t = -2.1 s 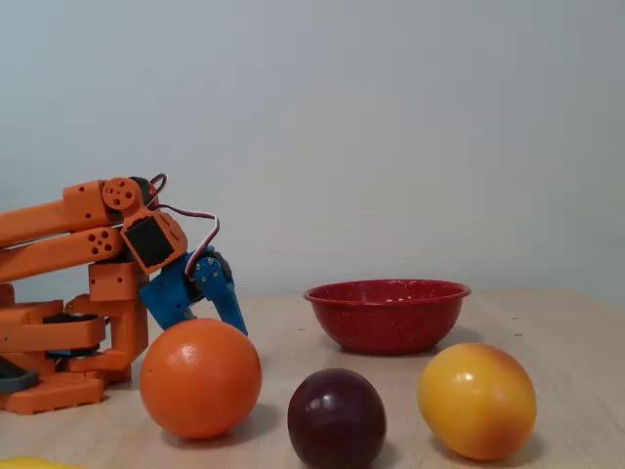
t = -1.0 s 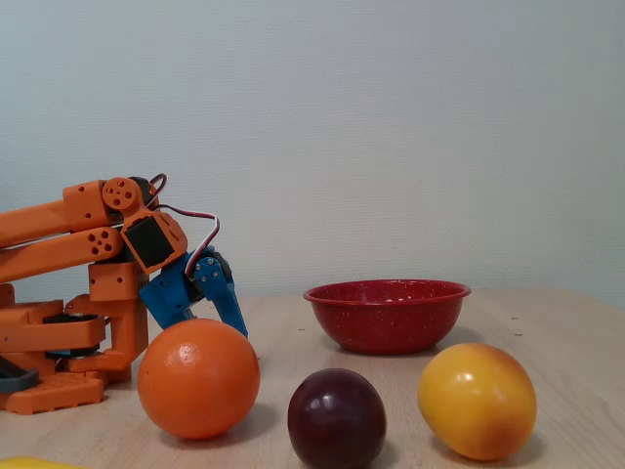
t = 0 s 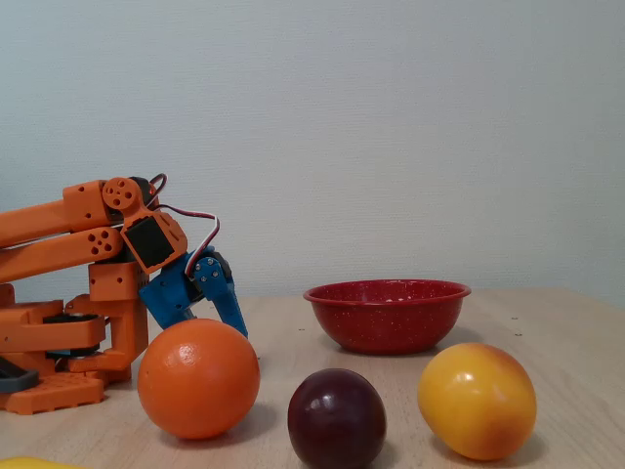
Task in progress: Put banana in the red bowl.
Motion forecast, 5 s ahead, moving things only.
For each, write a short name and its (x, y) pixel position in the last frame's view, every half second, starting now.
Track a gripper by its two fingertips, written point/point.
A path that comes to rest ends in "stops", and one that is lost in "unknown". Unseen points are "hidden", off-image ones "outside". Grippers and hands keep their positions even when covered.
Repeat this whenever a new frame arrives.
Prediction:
blue gripper: (239, 353)/(246, 344) (239, 353)/(246, 344) (230, 348)/(239, 339) (233, 325)/(241, 318) (242, 298)/(249, 291) (249, 278)/(260, 271) (259, 273)/(282, 265) (237, 275)/(280, 260) (166, 290)/(208, 271) (110, 336)/(108, 345) (89, 391)/(52, 442)

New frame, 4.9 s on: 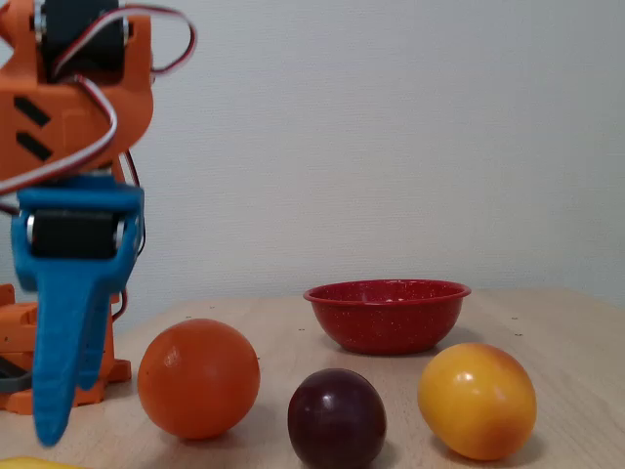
yellow banana: (39, 466) (39, 466) (39, 466) (39, 466) (39, 466) (39, 466) (54, 465) (166, 466) (166, 466) (163, 464) (174, 432)
blue gripper: (86, 389)/(49, 444) (100, 402)/(62, 437) (106, 433)/(72, 467) (115, 467)/(92, 467) (127, 467)/(109, 467) (133, 467)/(118, 467) (133, 467)/(116, 467) (135, 467)/(120, 467) (135, 467)/(120, 467) (134, 467)/(119, 467) (155, 436)/(152, 437)

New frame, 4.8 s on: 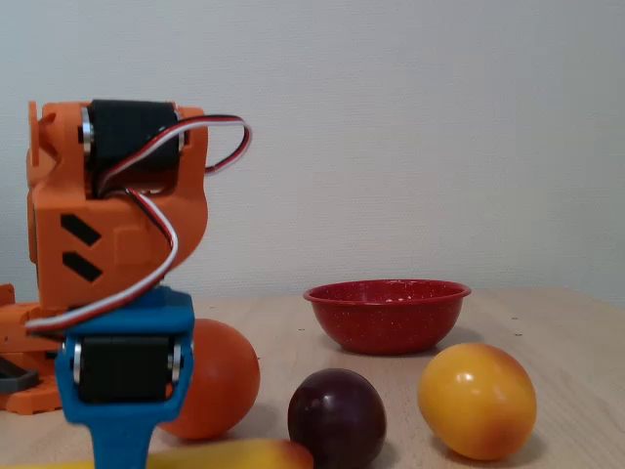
yellow banana: (161, 462) (193, 386) (225, 310) (273, 256) (346, 236) (386, 224) (376, 221) (381, 243) (389, 270) (379, 292) (371, 288)
blue gripper: (133, 467)/(118, 467) (188, 387)/(202, 390) (243, 305)/(286, 310) (295, 250)/(355, 252) (341, 234)/(401, 225) (366, 228)/(419, 210) (360, 238)/(396, 212) (358, 259)/(389, 233) (356, 283)/(386, 258) (356, 297)/(388, 274) (359, 292)/(368, 285)

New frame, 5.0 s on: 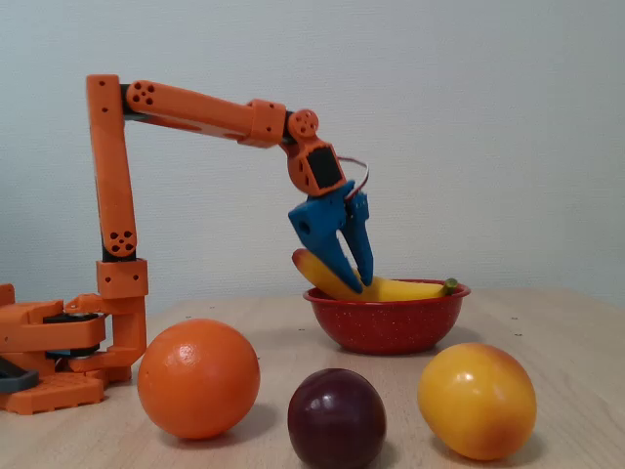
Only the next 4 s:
blue gripper: (359, 292)/(368, 285) (356, 252)/(362, 245) (298, 284)/(305, 276) (255, 322)/(262, 314) (241, 352)/(248, 343) stops

